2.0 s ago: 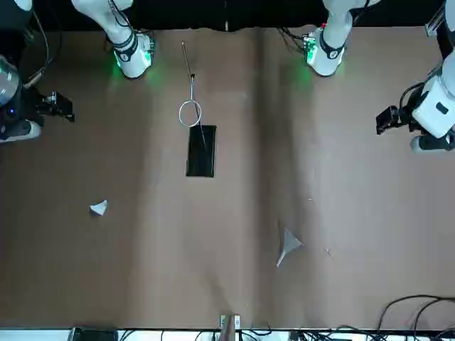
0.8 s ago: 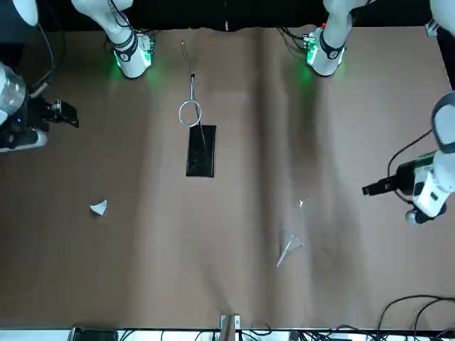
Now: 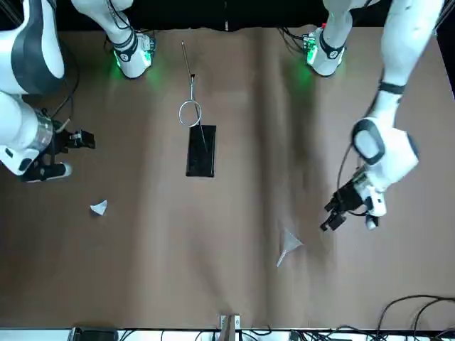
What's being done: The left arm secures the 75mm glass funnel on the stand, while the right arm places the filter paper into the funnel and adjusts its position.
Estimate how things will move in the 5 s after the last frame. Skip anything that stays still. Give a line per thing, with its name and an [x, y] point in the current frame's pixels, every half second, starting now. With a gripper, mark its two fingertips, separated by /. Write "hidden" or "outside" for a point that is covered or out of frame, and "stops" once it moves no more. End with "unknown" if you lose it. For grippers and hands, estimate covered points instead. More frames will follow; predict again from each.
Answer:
clear glass funnel: [289, 244] [289, 244] [289, 244] [289, 244] [289, 245] [289, 248] [289, 254] [292, 261] [288, 243] [286, 212] [286, 198]
left gripper: [95, 148]/[94, 141] [82, 158]/[83, 153] [78, 180]/[83, 173] [82, 192]/[80, 179] [90, 201]/[82, 184] [93, 211]/[89, 194] [93, 217]/[91, 200] [95, 221]/[94, 204] [97, 220]/[96, 204] [98, 220]/[97, 205] [100, 218]/[99, 207]
right gripper: [333, 229]/[321, 227] [316, 238]/[305, 237] [305, 245]/[295, 243] [300, 251]/[291, 248] [297, 254]/[291, 251] [295, 254]/[292, 251] [296, 254]/[292, 251] [300, 258]/[297, 254] [300, 241]/[297, 237] [297, 212]/[294, 208] [294, 198]/[292, 193]

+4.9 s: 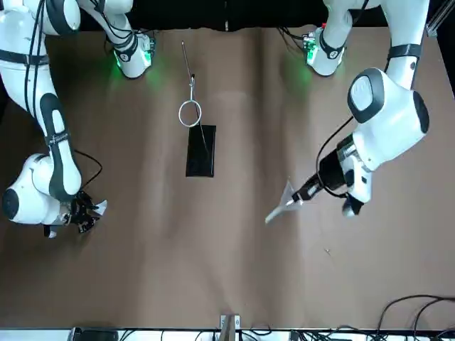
clear glass funnel: [287, 202] [285, 174] [287, 163] [287, 161] [282, 161] [280, 161] [275, 164] [257, 162] [232, 147] [216, 130] [211, 109]
white filter paper cone: [100, 207] [100, 208] [100, 208] [99, 208] [95, 203] [82, 195] [76, 183] [73, 178] stops
left gripper: [100, 218]/[99, 207] [100, 216]/[98, 209] [100, 215]/[98, 211] [99, 215]/[98, 211] [96, 210]/[94, 207] [83, 204]/[81, 200] [76, 191]/[73, 187] [74, 185]/[71, 182] stops
right gripper: [295, 201]/[292, 196] [290, 176]/[288, 171] [291, 164]/[288, 159] [291, 161]/[290, 156] [286, 159]/[285, 154] [285, 157]/[284, 153] [279, 157]/[277, 153] [263, 151]/[261, 148] [240, 135]/[239, 132] [227, 121]/[225, 117] [224, 102]/[222, 97]

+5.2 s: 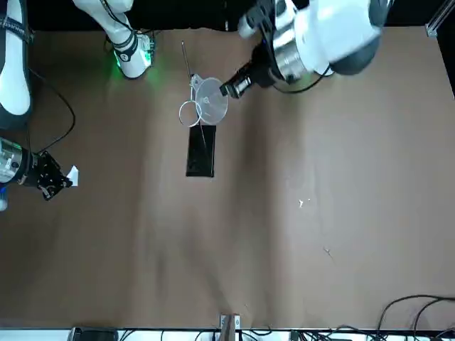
clear glass funnel: [210, 100] [207, 93] [205, 97] [197, 97] [193, 95] [191, 96] [188, 99] [186, 102] [185, 106] [186, 109] [188, 110]
white filter paper cone: [73, 177] [73, 177] [73, 177] [73, 177] [73, 177] [73, 177] [73, 177] [74, 177] [80, 176] [97, 166] [119, 152]
left gripper: [73, 184]/[70, 180] [73, 184]/[70, 180] [73, 184]/[70, 180] [73, 184]/[70, 180] [73, 184]/[70, 180] [73, 184]/[70, 180] [73, 184]/[70, 180] [75, 184]/[72, 180] [80, 183]/[78, 180] [98, 173]/[96, 169] [120, 159]/[119, 155]
right gripper: [223, 93]/[221, 88] [221, 87]/[218, 83] [218, 91]/[215, 87] [210, 92]/[207, 87] [206, 89]/[203, 85] [203, 89]/[200, 85] [199, 93]/[196, 89] [197, 97]/[194, 93] [196, 102]/[193, 98] [194, 106]/[191, 102] [192, 110]/[188, 106]

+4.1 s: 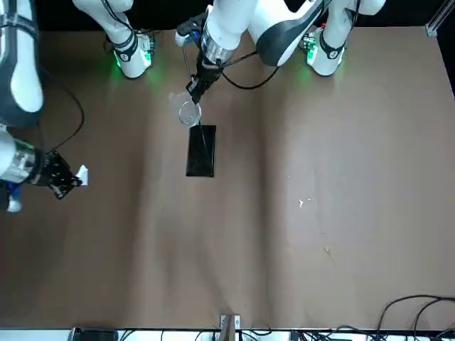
white filter paper cone: [82, 176] [103, 162] [124, 149] [146, 134] [169, 117] [177, 105] [184, 100] [191, 101] [192, 104] [191, 108] [189, 109]
left gripper: [82, 183]/[80, 180] [104, 169]/[102, 166] [126, 156]/[125, 152] [148, 142]/[147, 137] [173, 124]/[171, 120] [182, 113]/[180, 109] [190, 109]/[188, 105] [198, 110]/[196, 106] [200, 113]/[197, 108] [195, 120]/[191, 113] [167, 132]/[165, 125]
right gripper: [196, 103]/[193, 99] [194, 107]/[190, 103] [191, 111]/[187, 107] [190, 117]/[186, 112] [210, 140]/[204, 136] [253, 164]/[243, 161] [289, 167]/[280, 163] [320, 163]/[314, 158] [342, 162]/[339, 156] [367, 163]/[362, 158] [373, 157]/[370, 151]

